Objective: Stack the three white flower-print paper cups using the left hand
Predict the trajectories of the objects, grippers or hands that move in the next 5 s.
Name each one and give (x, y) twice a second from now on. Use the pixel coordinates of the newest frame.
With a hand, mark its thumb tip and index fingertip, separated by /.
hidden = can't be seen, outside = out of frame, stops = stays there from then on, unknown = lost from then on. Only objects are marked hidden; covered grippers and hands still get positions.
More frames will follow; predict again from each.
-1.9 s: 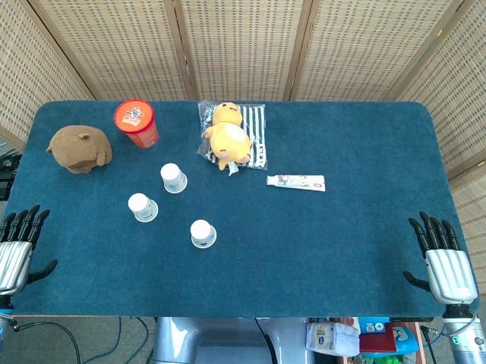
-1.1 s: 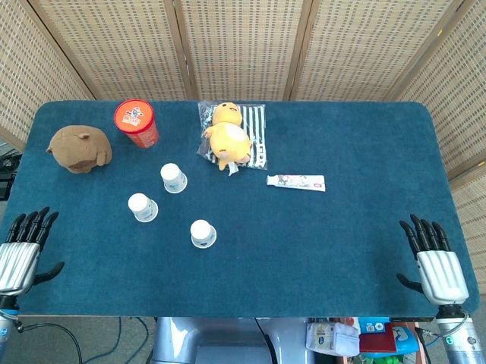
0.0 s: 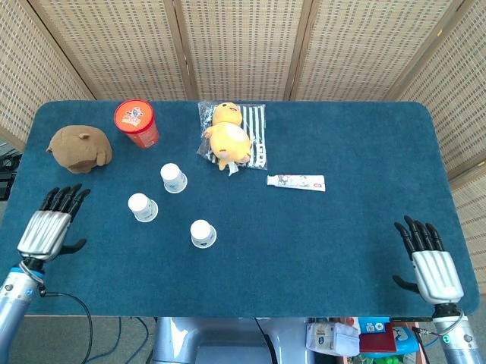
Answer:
white flower-print paper cup: (174, 178) (174, 178) (174, 178) (174, 178) (175, 178) (177, 176) (147, 188) (130, 195) (130, 201) (139, 206) hidden
left robot hand: (86, 240)/(90, 190) (115, 205)/(124, 168) (145, 193)/(156, 159) (165, 185)/(175, 154) (164, 185)/(172, 155) (164, 183)/(176, 152) (132, 197)/(145, 164) (115, 204)/(126, 171) (115, 208)/(126, 178) (124, 206)/(140, 162) (160, 217)/(183, 172)
right robot hand: (393, 276)/(395, 223) (396, 275)/(400, 221) (404, 271)/(411, 218) (410, 269)/(419, 216) stops

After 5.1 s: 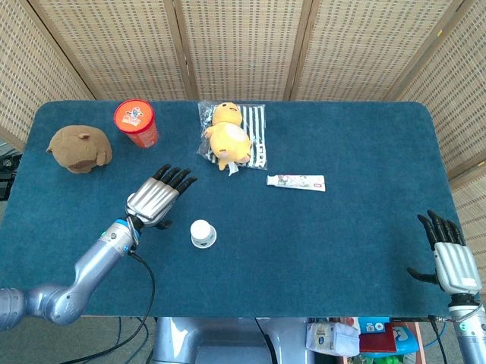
white flower-print paper cup: (203, 234) (203, 234) (203, 234) (203, 234) (188, 209) (144, 191) (137, 197) (132, 197) (138, 203) (141, 206) (141, 206)
left robot hand: (172, 222)/(197, 178) (185, 237)/(211, 200) (187, 240)/(209, 208) (193, 240)/(210, 212) (176, 218)/(193, 186) (134, 199)/(143, 167) (125, 205)/(135, 172) (119, 206)/(129, 172) (119, 210)/(134, 173) (125, 215)/(140, 167) (116, 250)/(122, 203)
right robot hand: (408, 268)/(418, 215) (411, 267)/(423, 214) (411, 267)/(424, 214) (411, 267)/(423, 214) (411, 268)/(423, 215) (409, 268)/(419, 215) (407, 269)/(417, 215) (406, 269)/(417, 215) (407, 268)/(419, 215) (405, 270)/(414, 216) (399, 271)/(405, 218)

